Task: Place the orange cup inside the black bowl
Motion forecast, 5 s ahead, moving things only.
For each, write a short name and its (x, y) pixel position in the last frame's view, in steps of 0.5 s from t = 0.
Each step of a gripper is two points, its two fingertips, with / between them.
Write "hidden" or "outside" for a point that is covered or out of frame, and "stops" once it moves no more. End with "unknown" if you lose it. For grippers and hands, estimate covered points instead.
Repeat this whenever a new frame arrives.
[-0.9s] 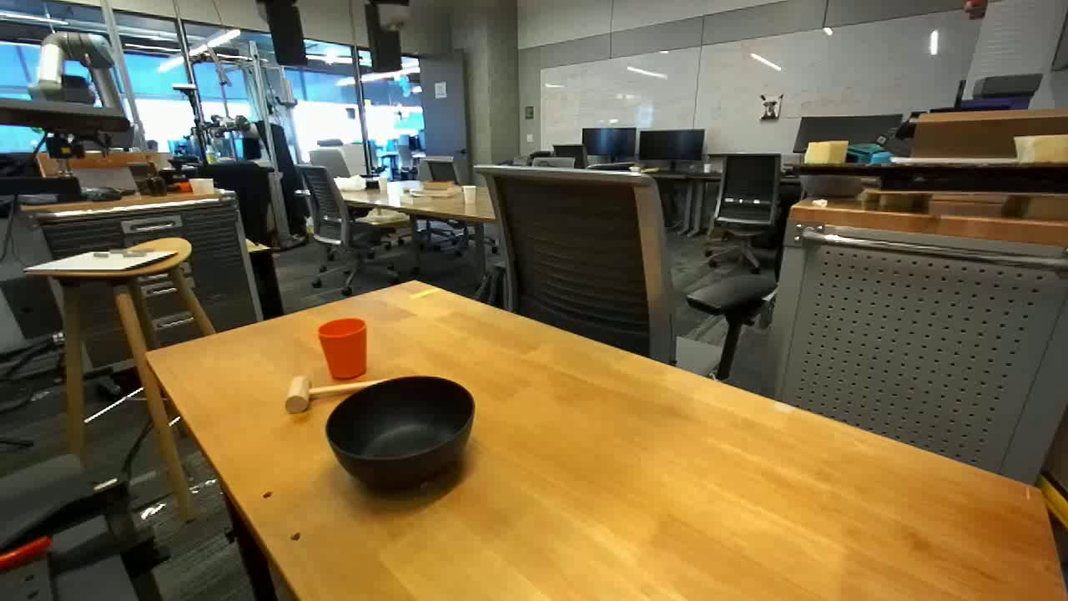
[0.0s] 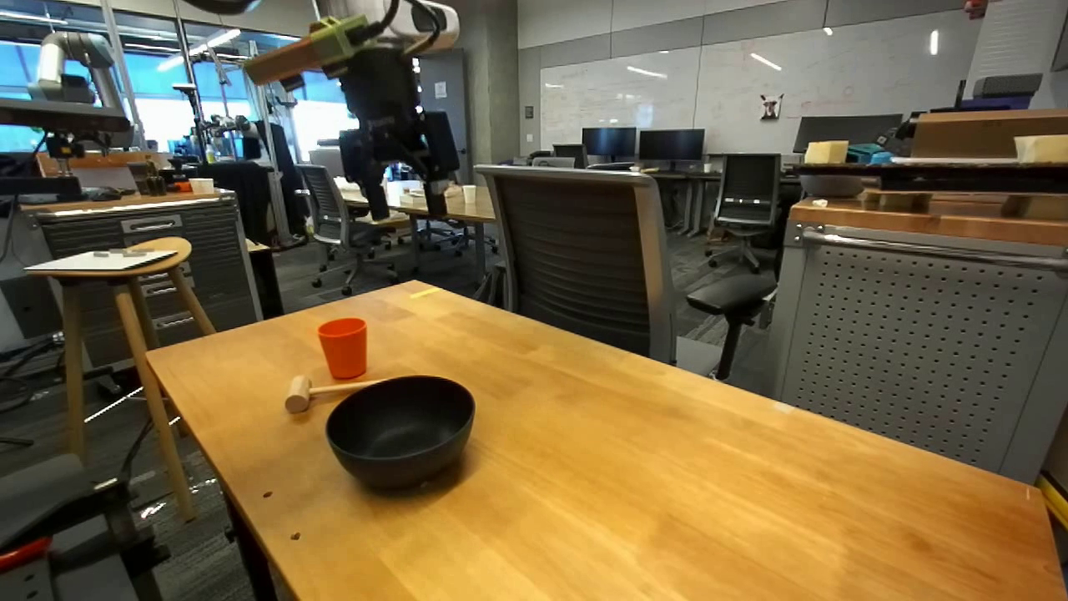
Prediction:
orange cup: (344, 347) (344, 347) (344, 347) (344, 347) (344, 347) (344, 347) (370, 334) (429, 315) (430, 353) (423, 385) (416, 418)
black robot gripper: (381, 219)/(439, 215) (369, 250)/(420, 252) (358, 282)/(401, 289) (349, 310)/(383, 322) (350, 327)/(370, 336) (351, 342)/(359, 349) (382, 330)/(385, 333) (440, 308)/(443, 311) (440, 342)/(444, 348) (431, 368)/(440, 380) (422, 394)/(436, 413)

